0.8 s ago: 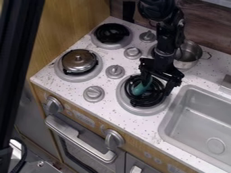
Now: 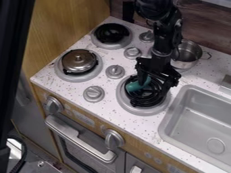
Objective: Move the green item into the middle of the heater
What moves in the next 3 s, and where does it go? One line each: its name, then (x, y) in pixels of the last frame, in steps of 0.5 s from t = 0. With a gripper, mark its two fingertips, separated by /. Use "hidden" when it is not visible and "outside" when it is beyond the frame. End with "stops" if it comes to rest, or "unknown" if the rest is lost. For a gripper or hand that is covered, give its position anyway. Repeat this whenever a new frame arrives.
green toy cucumber: (138, 84) (138, 84) (139, 84) (139, 84) (136, 77) (131, 69) (129, 67)
black robot gripper: (141, 85)/(161, 96) (137, 80)/(156, 91) (135, 78)/(151, 88) (136, 80)/(148, 88) (133, 76)/(143, 82) (127, 68)/(136, 73) (124, 66)/(134, 71)

